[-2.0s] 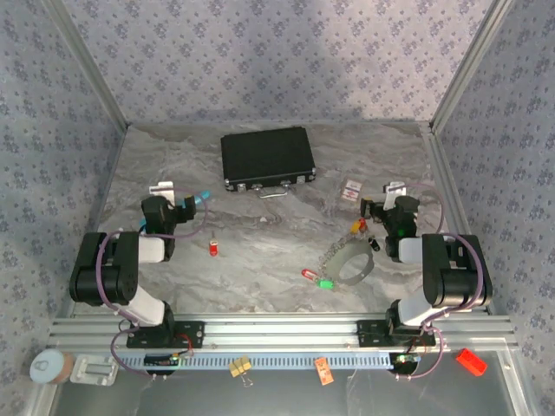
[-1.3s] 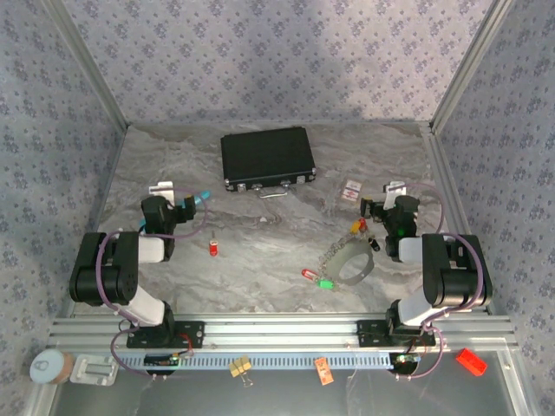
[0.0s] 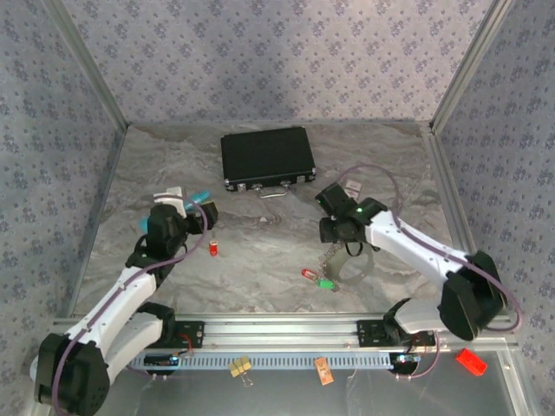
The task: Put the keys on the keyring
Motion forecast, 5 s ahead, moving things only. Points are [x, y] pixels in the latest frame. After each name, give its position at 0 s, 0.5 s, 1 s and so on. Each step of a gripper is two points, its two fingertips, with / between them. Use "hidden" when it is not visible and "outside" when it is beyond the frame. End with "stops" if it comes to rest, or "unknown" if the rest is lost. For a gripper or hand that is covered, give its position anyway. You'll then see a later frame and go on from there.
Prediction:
large metal keyring with colored tags: [346, 257] [346, 257] [346, 257] [346, 257] [345, 257] [334, 251] [323, 252] [312, 257] [300, 263] [296, 264] [295, 264]
robot's left gripper: [182, 208]/[210, 204] [209, 231]/[236, 227] [212, 228]/[239, 225] [211, 228]/[238, 224] [209, 228]/[236, 224] [205, 224]/[234, 222] [223, 211]/[244, 221] [256, 228]/[264, 239] [277, 250]/[279, 258] [277, 255]/[278, 262] [278, 259]/[278, 259]
robot's right gripper: [327, 233]/[344, 232] [322, 254]/[331, 252] [322, 255]/[328, 254] [324, 256]/[329, 255] [325, 257]/[327, 256] [322, 245]/[322, 245] [298, 233]/[298, 233] [290, 248]/[290, 248] [284, 255]/[284, 254] [282, 258]/[282, 258] [280, 259]/[280, 259]

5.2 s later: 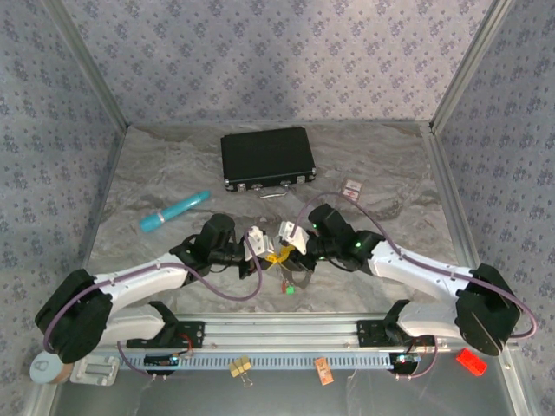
large metal keyring with colored tags: [294, 264] [275, 244] [284, 231] [279, 241] [273, 251] [275, 253] stops
robot's left gripper: [278, 259]/[278, 259] [276, 232]/[276, 232] [279, 224]/[279, 224] [280, 234]/[280, 234] [279, 237]/[279, 237] [280, 239]/[280, 239] [281, 240]/[281, 240] [280, 239]/[280, 239] [251, 214]/[268, 199] [248, 225]/[258, 237] [270, 237]/[272, 250]
robot's right gripper: [280, 260]/[282, 253] [284, 256]/[287, 246] [277, 262]/[279, 257] [288, 248]/[290, 244] [292, 246]/[294, 243] [285, 246]/[288, 240] [281, 241]/[284, 235] [280, 238]/[280, 237] [285, 236]/[285, 236] [280, 236]/[280, 236] [278, 240]/[278, 240]

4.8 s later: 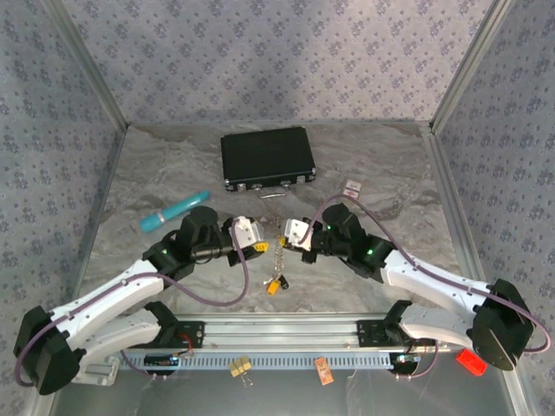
robot's left gripper: [263, 231]/[267, 244] [271, 238]/[273, 247] [273, 242]/[273, 244] [273, 244]/[273, 244] [269, 234]/[272, 252] [215, 221]/[239, 229] [189, 243]/[213, 235] [192, 248]/[214, 238] [201, 255]/[215, 245] [201, 253]/[209, 247] [199, 253]/[209, 246]

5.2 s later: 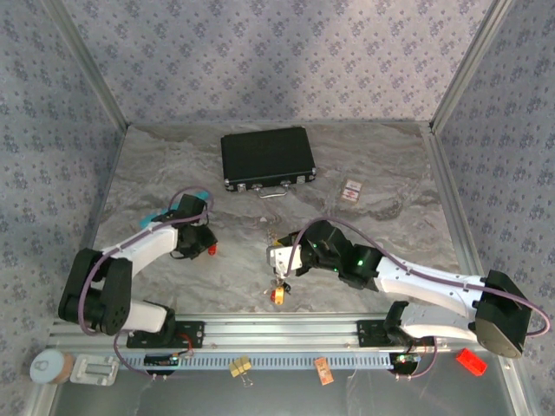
key with red tag: [212, 245] [211, 244] [211, 244] [211, 244] [211, 244] [211, 244] [212, 243] [225, 233] [238, 223] [248, 218] [242, 231]
robot's left gripper: [201, 250]/[211, 243] [202, 244]/[211, 238] [206, 238]/[213, 233] [209, 238]/[213, 235] [210, 237]/[213, 235] [211, 236]/[214, 234] [213, 237]/[214, 236] [212, 223]/[212, 223] [221, 200]/[221, 200] [246, 208]/[246, 208] [229, 218]/[229, 218]

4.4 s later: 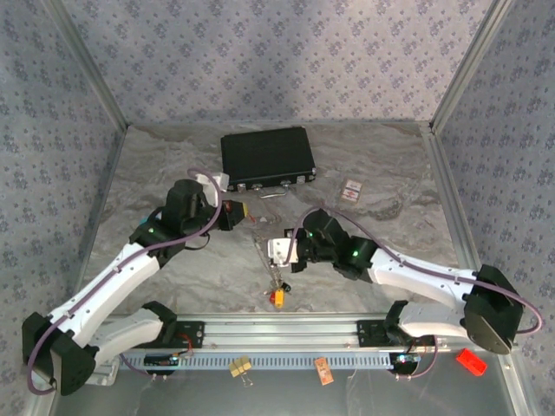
large metal keyring with colored tags: [269, 263] [268, 260] [267, 258] [263, 264] [259, 263] [252, 262] stops
key with red tag: [249, 216] [243, 228] [238, 239] [242, 239] [242, 240] [240, 242] [239, 243] [239, 241] [240, 238] stops
robot's left gripper: [245, 207]/[245, 207] [230, 215]/[230, 215] [237, 235]/[237, 235] [241, 237]/[241, 237] [242, 238]/[242, 238] [238, 241]/[238, 241] [236, 241]/[236, 241] [239, 235]/[239, 235] stops
robot's right gripper: [267, 250]/[267, 249] [265, 243]/[265, 243] [264, 244]/[264, 244] [255, 251]/[255, 251] [250, 248]/[250, 247] [246, 245]/[246, 245] [245, 247]/[245, 247] [245, 249]/[245, 249] [246, 246]/[246, 246] [248, 242]/[248, 241] [247, 242]/[247, 241]

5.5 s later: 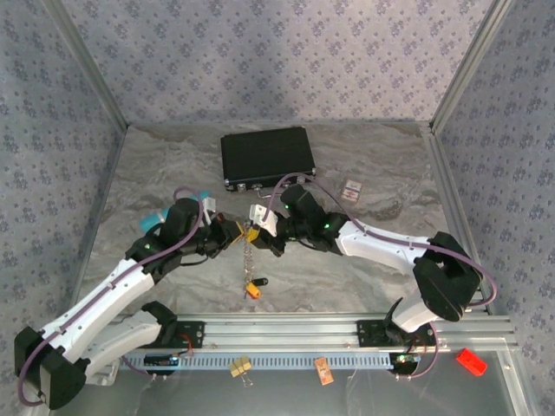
key with red tag: [243, 233] [242, 234] [241, 234] [240, 237] [239, 241] [229, 252] [222, 260] [218, 266] stops
robot's left gripper: [242, 232]/[242, 232] [241, 233]/[241, 233] [240, 233]/[240, 233] [240, 233]/[240, 233] [236, 236]/[236, 236] [225, 245]/[225, 245] [216, 261]/[221, 257] [205, 239]/[222, 233] [228, 233]/[231, 237] [240, 239]/[244, 245] [245, 243]/[247, 247]

